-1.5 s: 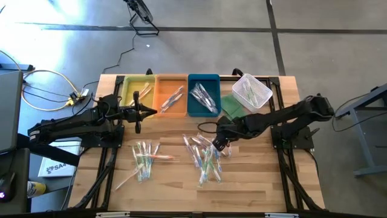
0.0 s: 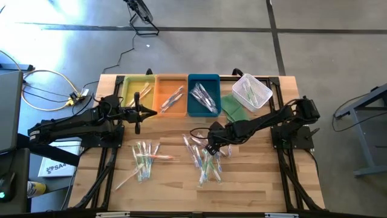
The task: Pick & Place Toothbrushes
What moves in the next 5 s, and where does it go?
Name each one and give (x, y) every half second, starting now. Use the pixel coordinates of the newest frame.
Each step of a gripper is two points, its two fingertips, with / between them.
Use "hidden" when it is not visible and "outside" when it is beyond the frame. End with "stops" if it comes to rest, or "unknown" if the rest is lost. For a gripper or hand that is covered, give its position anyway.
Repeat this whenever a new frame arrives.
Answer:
wrapped blue toothbrush: (216, 156) (216, 156) (216, 156) (216, 156) (216, 155) (216, 153) (215, 145) (214, 136) (212, 127) (207, 116) (203, 110)
robot's right gripper: (211, 143)/(216, 138) (211, 143)/(216, 138) (211, 142)/(216, 138) (211, 143)/(216, 138) (210, 142)/(215, 138) (212, 139)/(213, 138) (212, 140)/(213, 140) (212, 136)/(212, 136) (212, 123)/(212, 123) (206, 111)/(206, 110) (202, 100)/(202, 100)

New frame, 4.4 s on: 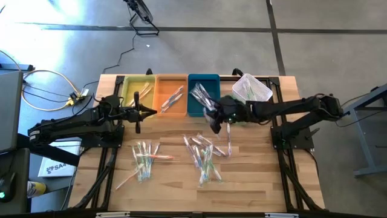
wrapped blue toothbrush: (208, 117) (204, 110) (202, 109) (197, 107) (189, 106) (186, 105) (186, 106) (186, 106) (186, 106) (186, 106) (181, 100)
robot's left gripper: (157, 111)/(157, 112) (158, 109)/(158, 109) (163, 108)/(163, 109) (168, 101)/(169, 107) (172, 99)/(174, 107) (180, 101)/(180, 109) (188, 104)/(188, 112) (189, 106)/(189, 110) (189, 108)/(189, 109) (189, 108)/(189, 109) (187, 105)/(187, 106)
robot's right gripper: (207, 113)/(207, 113) (202, 101)/(202, 101) (201, 101)/(201, 101) (197, 99)/(197, 99) (190, 97)/(190, 97) (187, 99)/(187, 99) (187, 99)/(187, 99) (187, 99)/(187, 99) (186, 103)/(186, 103) (186, 105)/(186, 103) (192, 103)/(196, 93)

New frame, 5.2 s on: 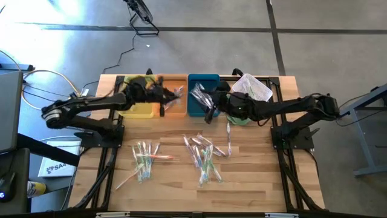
wrapped blue toothbrush: (177, 96) (169, 91) (168, 92) (168, 93) (171, 95) stops
robot's left gripper: (180, 95)/(180, 96) (169, 89)/(169, 89) (170, 94)/(170, 95) (169, 94)/(169, 95) (168, 91)/(170, 95) (169, 89)/(171, 93) (169, 89)/(171, 93) (172, 87)/(173, 93) (172, 96)/(173, 102) (173, 104)/(174, 110) (166, 106)/(167, 112)

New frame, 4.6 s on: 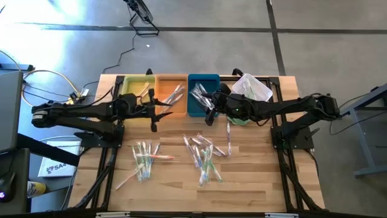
robot's left gripper: (172, 106)/(173, 112) (166, 105)/(167, 112) (167, 112)/(167, 118) (166, 114)/(166, 120) (166, 115)/(166, 120) (167, 108)/(167, 114) (166, 105)/(167, 110) (166, 108)/(167, 114) (167, 120)/(167, 127) (165, 133)/(163, 139) (163, 140)/(161, 146)
robot's right gripper: (197, 104)/(202, 95) (200, 107)/(204, 98) (211, 115)/(215, 107) (218, 125)/(223, 120) (223, 131)/(230, 127) (222, 120)/(228, 115) (221, 119)/(227, 114) (207, 122)/(210, 115) (203, 120)/(206, 112) stops

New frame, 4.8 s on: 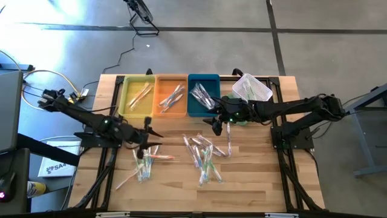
wrapped orange toothbrush: (155, 156) (155, 156) (155, 156) (155, 156) (155, 156) (159, 149) (167, 131) (175, 113) (180, 99) (186, 94) (180, 86)
robot's left gripper: (164, 137)/(163, 143) (162, 149)/(159, 154) (162, 151)/(160, 157) (160, 154)/(159, 160) (160, 155)/(158, 160) (160, 158)/(160, 159) (164, 153)/(164, 154) (177, 121)/(176, 121) (189, 93)/(189, 94) (198, 96)/(197, 97) (191, 88)/(190, 89)
robot's right gripper: (203, 120)/(206, 112) (203, 120)/(206, 112) (204, 120)/(207, 112) (204, 120)/(207, 112) (204, 120)/(207, 112) (204, 120)/(207, 112) (204, 124)/(206, 116) (209, 127)/(210, 118) (206, 119)/(206, 109) (193, 111)/(194, 100) (191, 109)/(193, 98)

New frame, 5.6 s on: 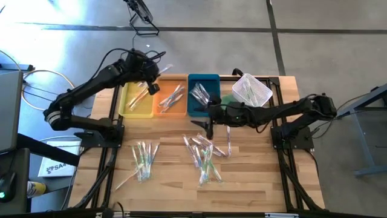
wrapped orange toothbrush: (156, 75) (139, 84) (138, 91) (140, 95) stops
robot's left gripper: (158, 73)/(158, 74) (142, 83)/(142, 84) (140, 88)/(141, 88) (140, 87)/(145, 90) (149, 86)/(151, 89) (148, 100)/(149, 101) (155, 119)/(155, 119) (160, 134)/(160, 134) (161, 138)/(161, 138) stops
robot's right gripper: (192, 121)/(193, 111) (193, 125)/(194, 115) (193, 125)/(194, 115) (193, 125)/(194, 115) (193, 125)/(194, 115) (193, 125)/(194, 115) (193, 125)/(195, 115) (193, 125)/(195, 116) (198, 125)/(202, 117) (219, 133)/(225, 130) (223, 134)/(229, 131)

